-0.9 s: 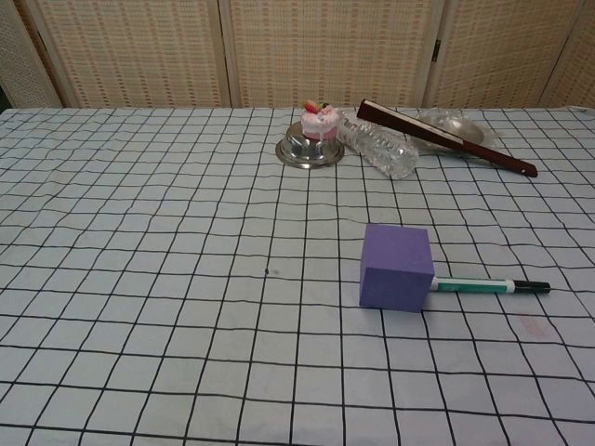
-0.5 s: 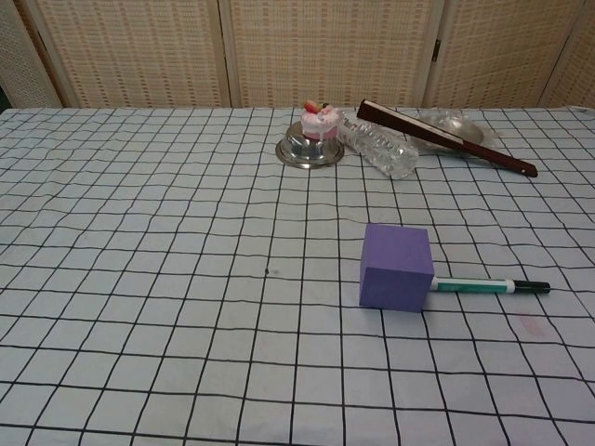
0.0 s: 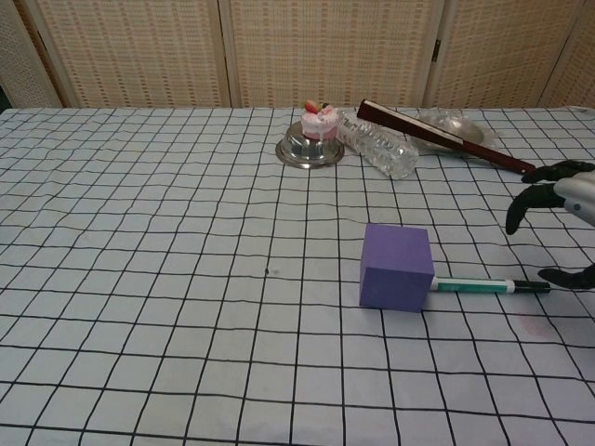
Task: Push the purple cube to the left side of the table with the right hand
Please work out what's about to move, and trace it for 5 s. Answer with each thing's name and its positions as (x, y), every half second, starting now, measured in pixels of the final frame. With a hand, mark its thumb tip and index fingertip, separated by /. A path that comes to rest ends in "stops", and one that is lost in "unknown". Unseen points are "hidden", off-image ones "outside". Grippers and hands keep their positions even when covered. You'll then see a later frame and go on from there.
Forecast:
purple cube: (396, 267) (396, 267) (396, 267) (396, 267) (396, 267) (396, 267) (396, 267) (385, 265) (340, 261) (284, 262) (226, 265)
green and white marker: (490, 286) (490, 286) (490, 286) (489, 293) (494, 291) (506, 283) (503, 275) (471, 268) (418, 261) (359, 258) (301, 258)
right robot hand: (538, 273)/(509, 233) (483, 288)/(465, 258) (472, 302)/(456, 276) (467, 306)/(461, 288) (476, 306)/(470, 287) (485, 295)/(482, 276) (481, 287)/(479, 267) (451, 280)/(449, 260) (401, 271)/(399, 253) (345, 270)/(343, 252) (288, 271)/(287, 252)

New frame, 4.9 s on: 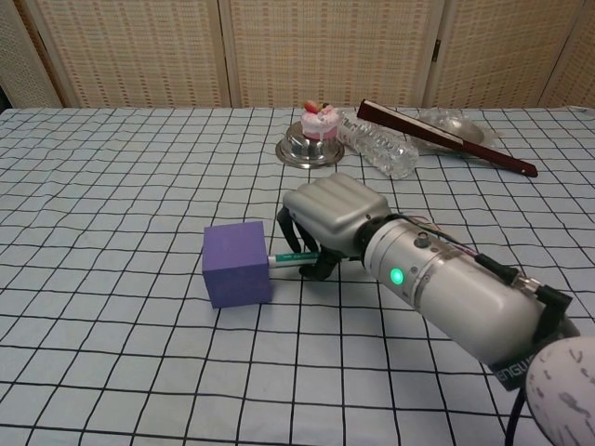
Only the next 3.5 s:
purple cube: (237, 264) (180, 268) (112, 279) (51, 293) (46, 298) stops
green and white marker: (312, 257) (255, 259) (190, 265) (135, 278) (152, 261) (352, 210) (470, 245) (468, 248)
right robot hand: (299, 270)/(297, 252) (244, 271)/(243, 254) (182, 278)/(179, 259) (129, 292)/(126, 272) (147, 273)/(144, 256) (333, 223)/(331, 204) (447, 257)/(445, 238) (510, 248)/(475, 178)

